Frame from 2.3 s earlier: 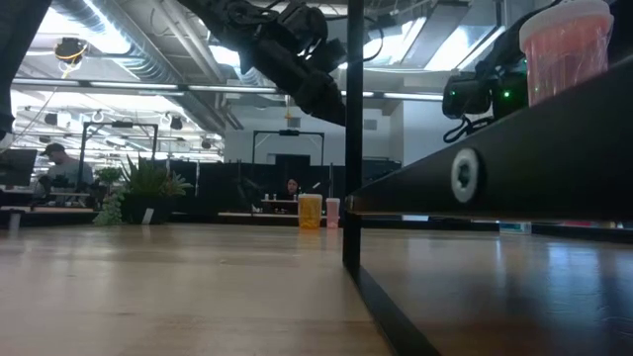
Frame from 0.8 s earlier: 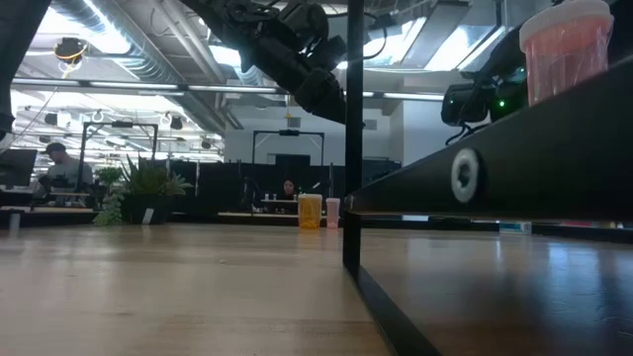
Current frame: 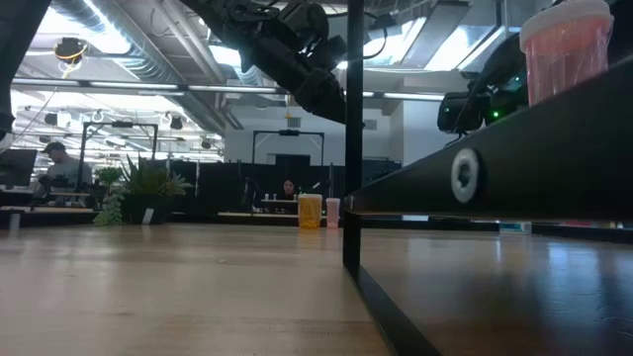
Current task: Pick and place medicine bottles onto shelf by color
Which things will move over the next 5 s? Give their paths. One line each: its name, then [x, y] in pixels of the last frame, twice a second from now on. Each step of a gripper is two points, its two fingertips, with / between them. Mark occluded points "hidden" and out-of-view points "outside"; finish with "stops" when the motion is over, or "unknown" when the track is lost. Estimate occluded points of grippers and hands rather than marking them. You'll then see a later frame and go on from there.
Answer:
translucent blue pill bottle: [515, 211] [508, 211] [501, 211] [498, 210] [495, 210] [493, 210] [493, 210] [494, 210] [489, 209] [484, 209] [482, 209]
robot's right gripper: [509, 193]/[535, 181] [503, 198]/[529, 188] [494, 195]/[519, 186] [489, 194]/[512, 184] [488, 198]/[509, 189] [488, 198]/[506, 191] [488, 198]/[505, 192] [489, 197]/[507, 191] [482, 197]/[498, 190] [465, 188]/[479, 183] [475, 189]/[488, 182]

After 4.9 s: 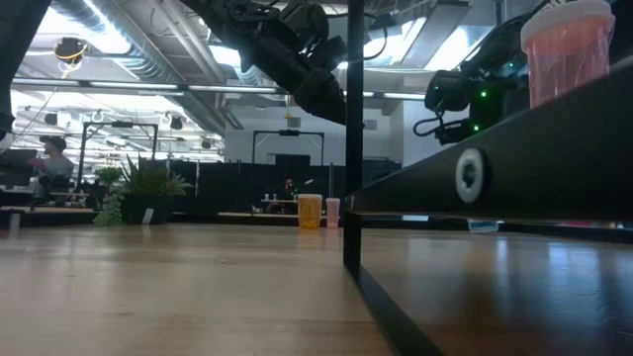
robot's left gripper: [364, 126]/[363, 126] [364, 126]/[363, 126] [364, 126]/[363, 126] [364, 126]/[363, 126] [361, 128]/[360, 126] [353, 127]/[351, 123] [330, 108]/[325, 101] [322, 77]/[310, 64] [315, 33]/[294, 4] [304, 5]/outside outside
robot's right gripper: [474, 188]/[487, 182] [484, 191]/[497, 184] [486, 191]/[499, 183] [485, 191]/[498, 184] [476, 191]/[487, 185] [465, 174]/[474, 169] [464, 159]/[472, 156] [492, 120]/[497, 124] [533, 100]/[529, 109] [591, 34]/[574, 60] outside

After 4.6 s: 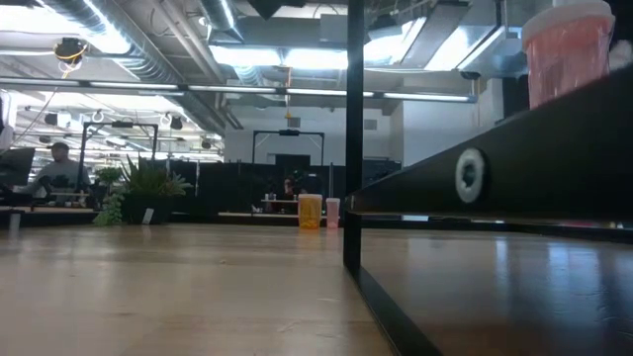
robot's right gripper: [617, 23]/[595, 54] outside outside outside outside outside outside outside outside outside outside

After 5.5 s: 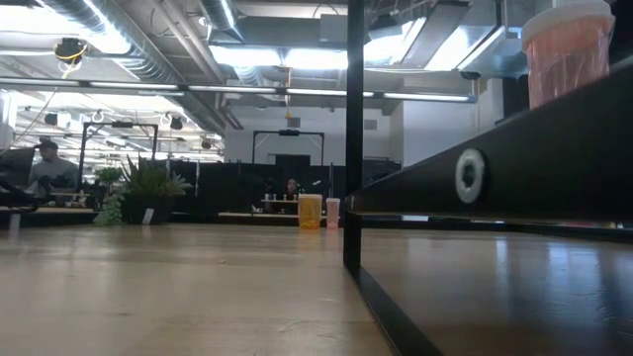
translucent blue pill bottle: hidden hidden hidden hidden hidden hidden hidden [220, 10] [195, 43] [287, 82] [321, 146]
robot's left gripper: outside outside outside outside outside outside outside outside [184, 29]/[180, 20] [280, 78]/[279, 74] [323, 135]/[319, 134]

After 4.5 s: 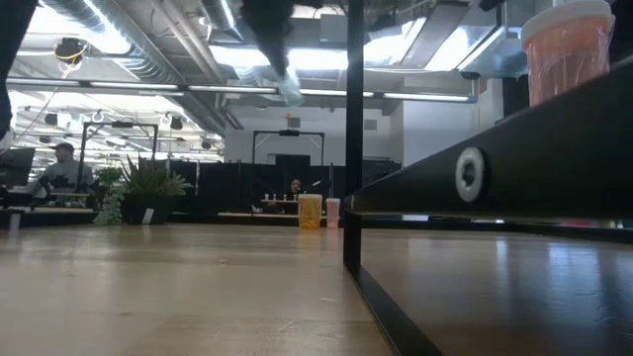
translucent blue pill bottle: [287, 82] [321, 146] [331, 189] hidden hidden [326, 198] [317, 206] [312, 212] stops
robot's left gripper: [280, 78]/[279, 74] [323, 135]/[319, 134] [336, 185]/[332, 186] [354, 185]/[351, 186] [353, 181]/[350, 181] [324, 191]/[322, 191] [303, 207]/[300, 209] [307, 206]/[305, 207] [307, 206]/[305, 207] [308, 207]/[305, 209] [310, 182]/[307, 182]
robot's right gripper: outside outside [459, 12]/[462, 20] [462, 17]/[463, 25] [464, 17]/[464, 26] [477, 13]/[472, 28] stops

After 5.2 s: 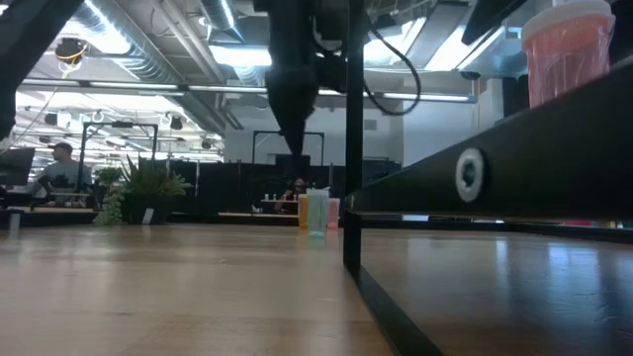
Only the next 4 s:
robot's left gripper: [298, 157]/[296, 157] [276, 109]/[275, 103] [221, 58]/[217, 38] [188, 55]/[181, 38] [176, 61]/[167, 46] [175, 62]/[167, 47] [174, 63]/[165, 48] stops
robot's right gripper: [474, 10]/[469, 26] [468, 4]/[464, 22] outside/[458, 18] outside [348, 54]/[345, 64] [313, 147]/[312, 150] [313, 181]/[312, 180] [314, 190]/[313, 188] [313, 190]/[313, 189]

